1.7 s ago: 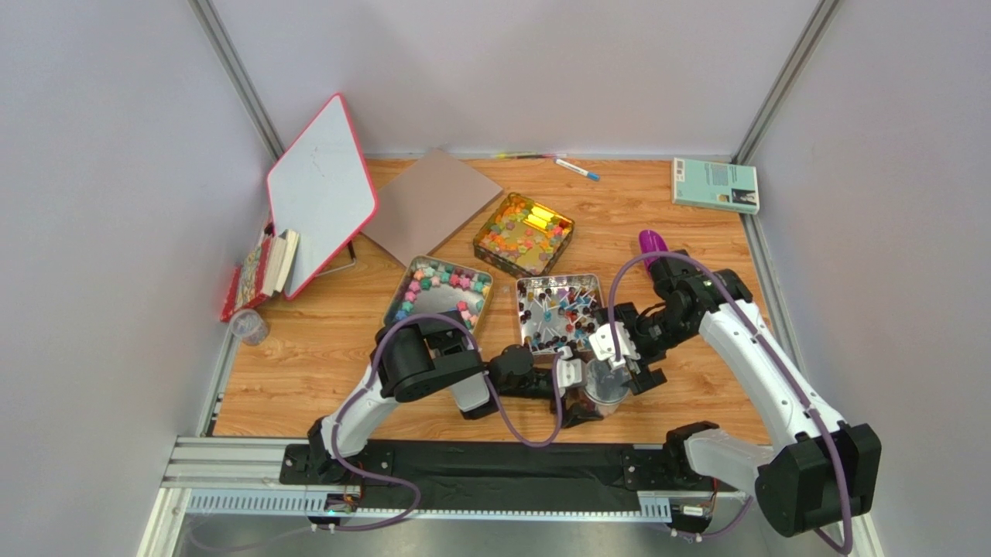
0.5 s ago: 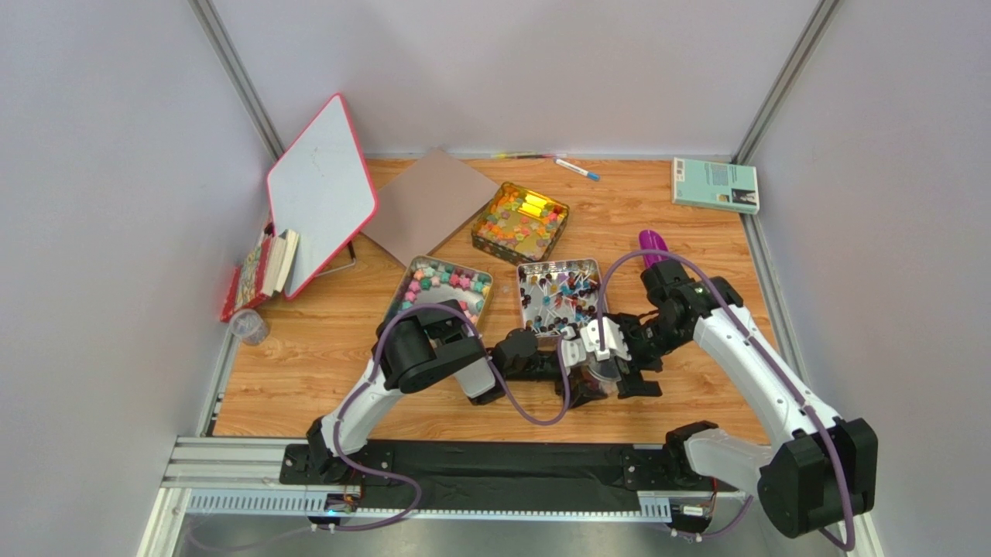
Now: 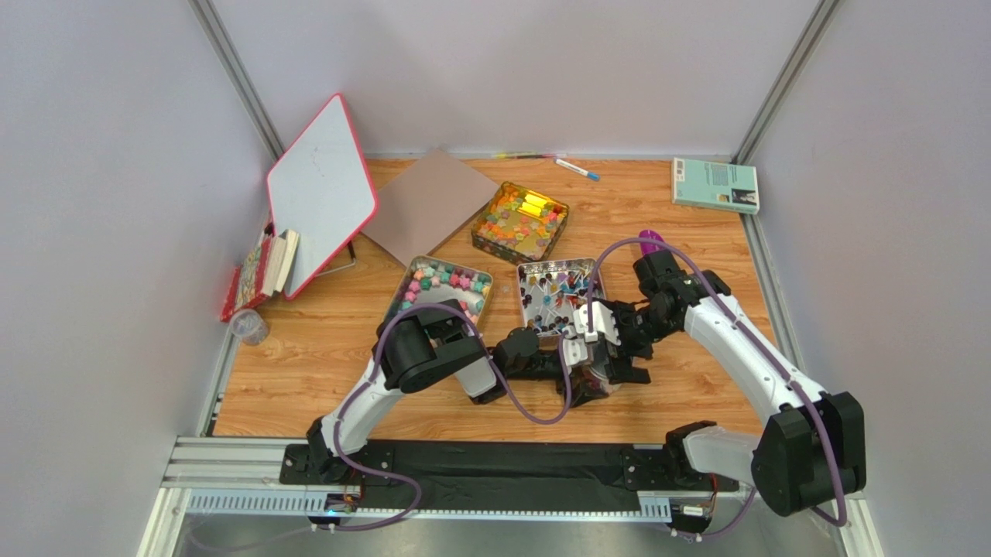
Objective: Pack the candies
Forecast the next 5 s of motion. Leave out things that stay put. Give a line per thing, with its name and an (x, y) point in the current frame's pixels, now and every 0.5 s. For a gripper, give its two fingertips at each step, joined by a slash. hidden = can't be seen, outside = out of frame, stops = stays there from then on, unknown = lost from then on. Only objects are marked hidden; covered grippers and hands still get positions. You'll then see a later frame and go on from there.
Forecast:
robot's right gripper: (611, 382)/(600, 337) (626, 385)/(616, 339) (652, 409)/(646, 361) (630, 358)/(621, 312) (620, 369)/(606, 324) (617, 374)/(605, 332) (624, 379)/(612, 333) (637, 387)/(629, 340) (636, 385)/(624, 336) (630, 375)/(612, 330) (626, 372)/(607, 328)

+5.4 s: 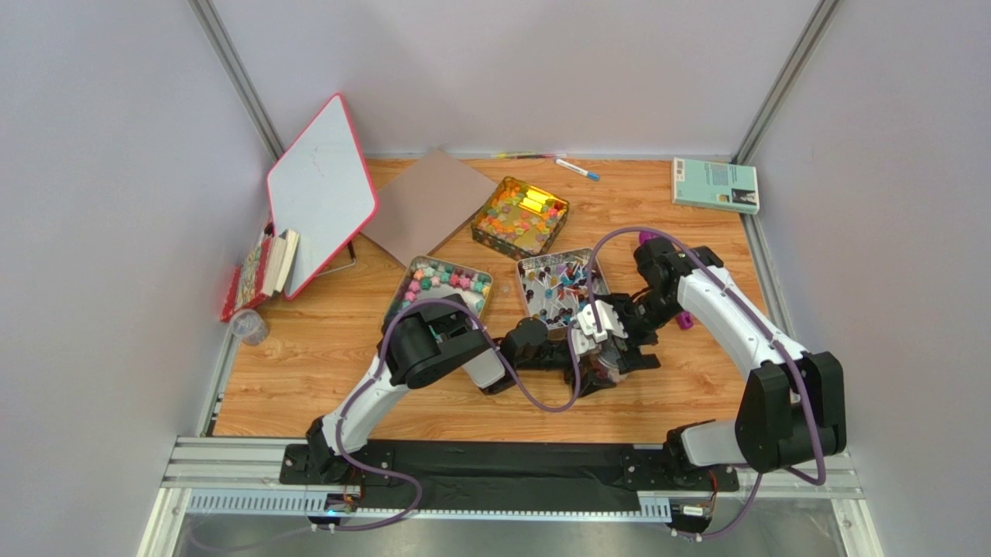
clear lidded candy jar: (604, 362) (604, 361) (606, 360) (611, 360) (619, 359) (630, 357) (646, 359) (665, 366) (661, 374) (665, 371) (655, 368)
robot's left gripper: (606, 346)/(612, 384) (606, 345)/(613, 383) (606, 344)/(613, 383) (606, 344)/(613, 382) (606, 344)/(614, 382) (608, 346)/(615, 382) (622, 355)/(628, 397) (645, 358)/(651, 400) (654, 356)/(660, 397) (669, 354)/(674, 395) (649, 354)/(656, 391)
robot's right gripper: (621, 373)/(600, 330) (618, 367)/(605, 331) (614, 370)/(608, 334) (608, 370)/(611, 335) (632, 386)/(637, 340) (647, 391)/(652, 350) (668, 379)/(681, 343) (678, 385)/(689, 348) (674, 389)/(687, 353) (680, 386)/(694, 349) (673, 386)/(685, 350)

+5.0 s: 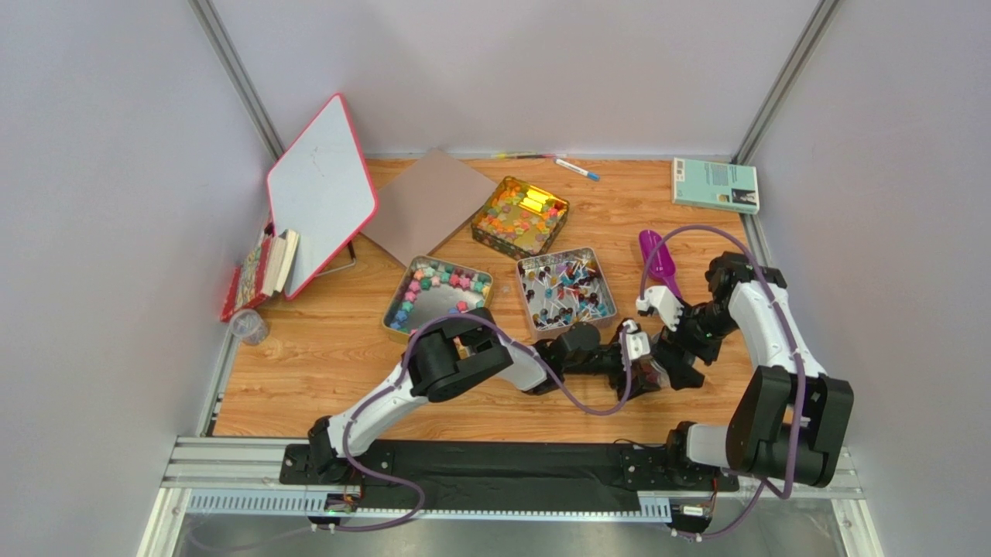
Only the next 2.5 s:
clear lidded candy jar: (657, 368) (635, 367) (645, 359) (654, 367) stops
robot's left gripper: (649, 354)/(656, 391) (617, 358)/(625, 396) (627, 362)/(633, 402) (637, 362)/(643, 403) (553, 356)/(558, 395) (525, 209)/(551, 253)
robot's right gripper: (673, 386)/(685, 350) (648, 383)/(656, 348) (661, 372)/(664, 333) (668, 386)/(674, 343) (676, 347)/(696, 304) (687, 276)/(738, 259)

